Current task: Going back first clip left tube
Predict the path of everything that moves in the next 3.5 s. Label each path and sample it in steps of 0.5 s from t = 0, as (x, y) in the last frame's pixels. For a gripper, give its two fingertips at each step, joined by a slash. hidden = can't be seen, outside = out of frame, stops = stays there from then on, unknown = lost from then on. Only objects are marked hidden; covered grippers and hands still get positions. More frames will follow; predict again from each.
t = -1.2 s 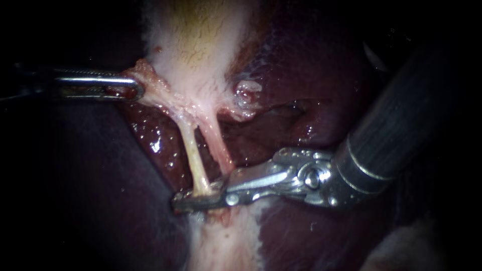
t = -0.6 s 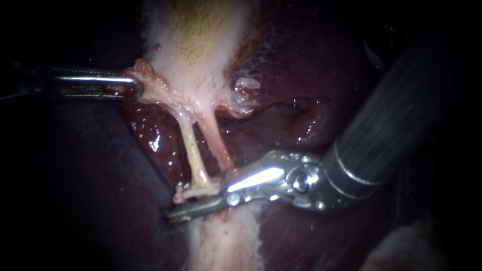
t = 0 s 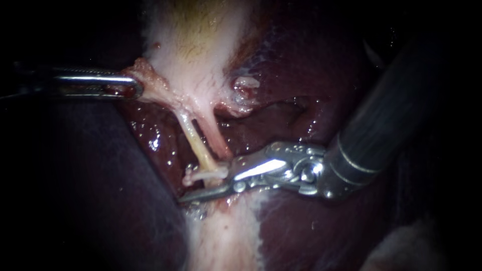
white surgical clip: (204, 176) (202, 176) (201, 176) (201, 176) (202, 177) (205, 178) (211, 180) (214, 181)
pale gallbladder with two tubes: (198, 72) (198, 72) (198, 72) (198, 72) (198, 72) (203, 73) (211, 73) (215, 74)
left gripper: (142, 86)/(139, 95) (141, 87)/(138, 96) (140, 87)/(137, 96) (141, 88)/(138, 97) (142, 88)/(139, 97) (152, 89)/(149, 98) (167, 90)/(164, 100) (176, 90)/(173, 100)
right gripper: (189, 168)/(178, 201) (209, 152)/(204, 192) (230, 140)/(230, 184) (253, 138)/(255, 184) (276, 137)/(280, 184) (287, 136)/(291, 183) stops

